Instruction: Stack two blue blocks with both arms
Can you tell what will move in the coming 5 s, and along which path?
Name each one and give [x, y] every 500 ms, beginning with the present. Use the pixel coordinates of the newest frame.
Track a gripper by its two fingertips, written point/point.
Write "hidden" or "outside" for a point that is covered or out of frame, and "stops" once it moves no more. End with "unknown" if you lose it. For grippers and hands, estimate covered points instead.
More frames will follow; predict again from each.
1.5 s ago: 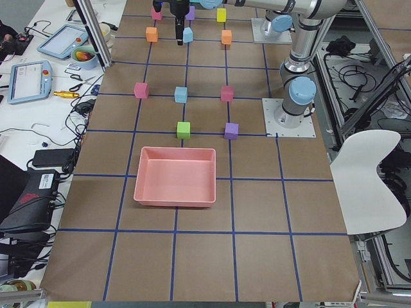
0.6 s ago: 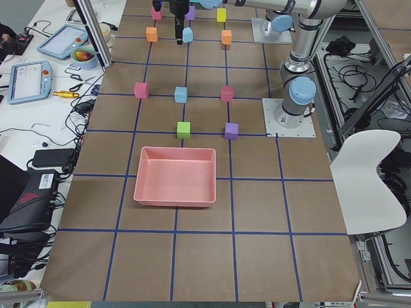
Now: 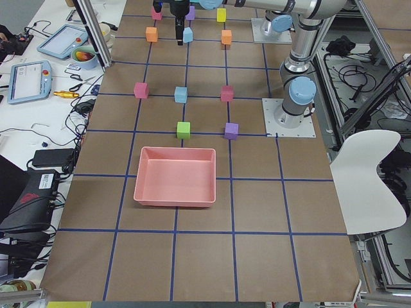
light blue block: [187, 35] [187, 35] [187, 35] hidden hidden hidden [190, 36] [197, 40] hidden hidden hidden
robot's left gripper: [180, 46]/[182, 32] [183, 55]/[183, 42] [179, 73]/[180, 60] [178, 86]/[179, 74] [177, 93]/[179, 81] [178, 97]/[179, 84] [179, 99]/[181, 86] [182, 100]/[183, 88] [180, 100]/[181, 88] [179, 99]/[180, 89] [177, 96]/[178, 89]
robot's right gripper: outside [184, 6]/outside [186, 22]/[182, 14] [187, 33]/[183, 25] [188, 37]/[184, 29] [190, 39]/[186, 31] [190, 38]/[188, 33] [198, 45]/[198, 40] [213, 60]/[214, 55] [219, 66]/[220, 61] [222, 68]/[222, 62]

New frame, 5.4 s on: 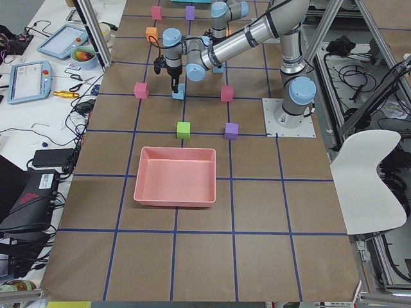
light blue block: [179, 91] [188, 79] [197, 67] [205, 58] [212, 54] [217, 53] [218, 55] stops
robot's left gripper: [176, 93]/[177, 87] [179, 86]/[180, 80] [192, 69]/[193, 64] [203, 58]/[203, 53] [211, 52]/[211, 47] [216, 55]/[216, 50] [216, 57]/[216, 52] [216, 58]/[215, 53] [217, 60]/[216, 50] [211, 52]/[211, 42] [194, 42]/[196, 30]
robot's right gripper: [220, 69]/[220, 61] [215, 64]/[216, 56] [201, 40]/[204, 31] [191, 13]/[192, 5] outside outside stops

